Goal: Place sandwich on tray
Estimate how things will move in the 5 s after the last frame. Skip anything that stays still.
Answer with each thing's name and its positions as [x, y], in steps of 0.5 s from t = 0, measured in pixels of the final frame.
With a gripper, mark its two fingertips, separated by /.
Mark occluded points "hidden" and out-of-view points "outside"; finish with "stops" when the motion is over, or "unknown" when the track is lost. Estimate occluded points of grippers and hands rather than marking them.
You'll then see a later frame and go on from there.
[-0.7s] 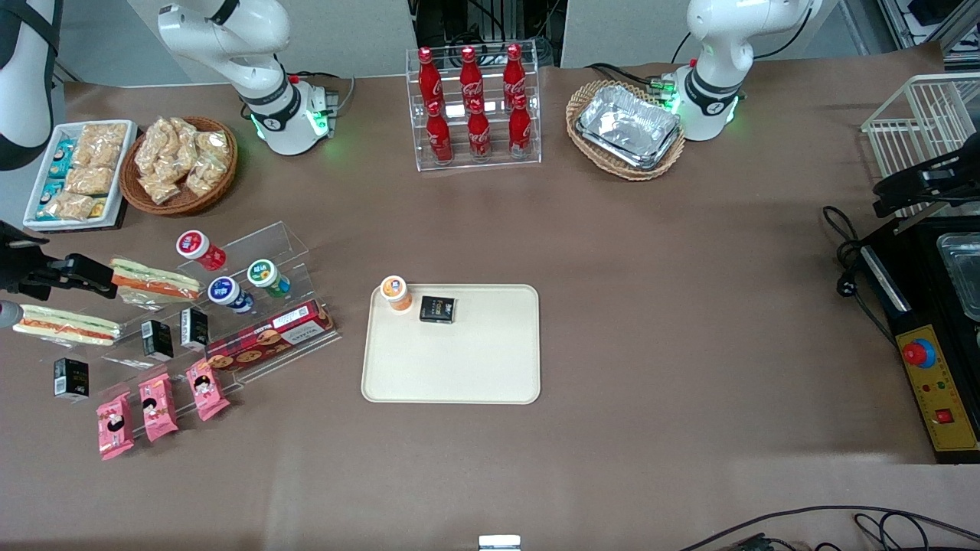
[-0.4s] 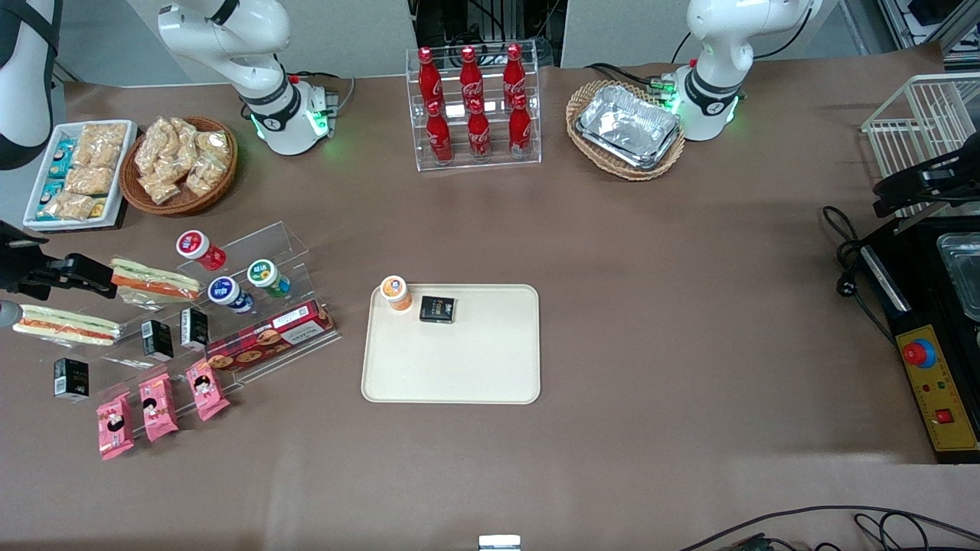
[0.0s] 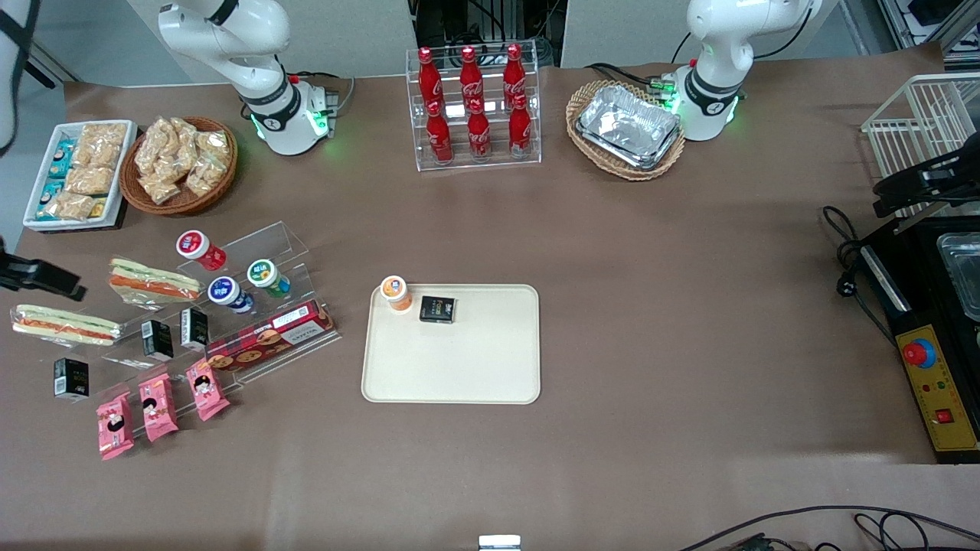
wrapped sandwich: [66, 324] [66, 324] [66, 324] [66, 324] [66, 324] [67, 329] [57, 339] [83, 343] [151, 341] [261, 345] [379, 363]
black two-finger gripper: [81, 282]/[83, 297] outside outside [19, 280]/[4, 325] [41, 294]/[18, 345] [56, 307]/[33, 349] [48, 318]/[29, 351] [69, 319]/[50, 354] [133, 318]/[116, 356] [246, 323]/[228, 360] [368, 344]/[349, 374]

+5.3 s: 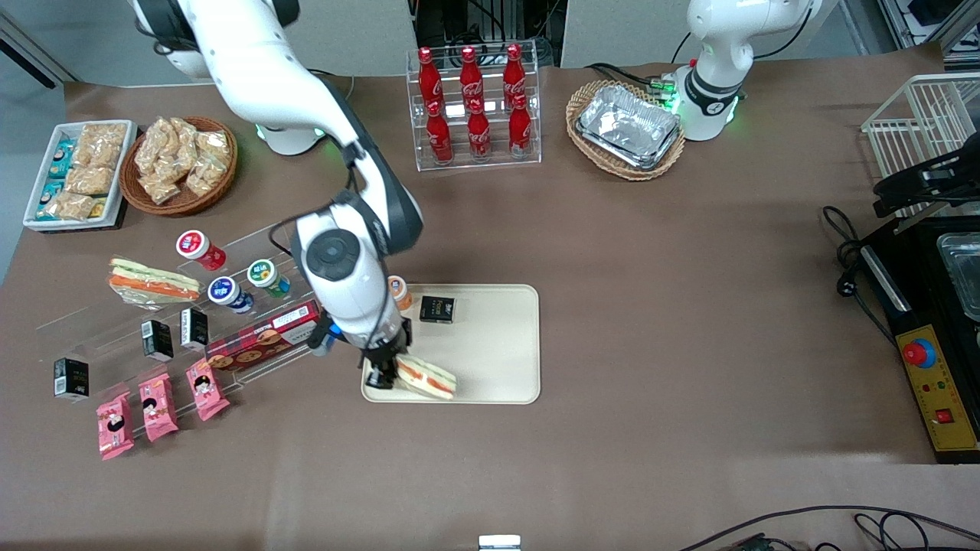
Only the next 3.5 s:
wrapped sandwich: [423, 375] [437, 373] [451, 372] [458, 372] [444, 376] stops
black two-finger gripper: [410, 360]/[392, 384] [423, 361]/[408, 384] [435, 362]/[424, 384] [441, 364]/[434, 387] [420, 372]/[414, 406] [396, 366]/[381, 397] [302, 376]/[222, 387] [206, 337]/[122, 364]

